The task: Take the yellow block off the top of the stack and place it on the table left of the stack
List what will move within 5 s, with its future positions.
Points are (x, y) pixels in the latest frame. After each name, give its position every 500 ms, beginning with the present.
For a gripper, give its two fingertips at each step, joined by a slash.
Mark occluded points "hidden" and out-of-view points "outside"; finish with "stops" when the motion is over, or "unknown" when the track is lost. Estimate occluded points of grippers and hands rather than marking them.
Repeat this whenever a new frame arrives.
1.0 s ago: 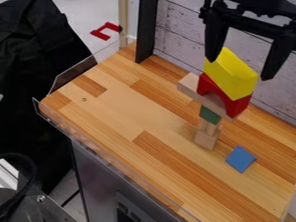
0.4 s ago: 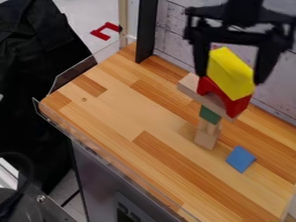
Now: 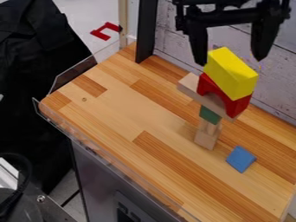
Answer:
yellow rectangular block: (230, 73) (230, 73) (230, 73) (230, 73) (230, 73) (229, 73) (231, 61) (189, 28) (121, 35) (114, 65) (123, 90)
black robot gripper: (201, 65)/(259, 60) (214, 55)/(264, 40) (210, 51)/(256, 38) (209, 59)/(254, 48) (209, 72)/(250, 64) (216, 77)/(245, 70) (219, 63)/(247, 55) (176, 34)/(199, 23) (111, 41)/(131, 31) (104, 70)/(124, 59) (114, 97)/(132, 83)

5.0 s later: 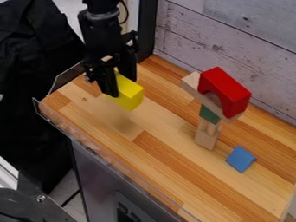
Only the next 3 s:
yellow rectangular block: (123, 90) (126, 101) (129, 104) (132, 103) stops
black robot gripper: (114, 97)/(132, 83) (119, 107)/(134, 94) (122, 108)/(138, 98) (122, 103)/(143, 92) (118, 72)/(147, 66) (114, 42)/(151, 41) (111, 24)/(153, 25)

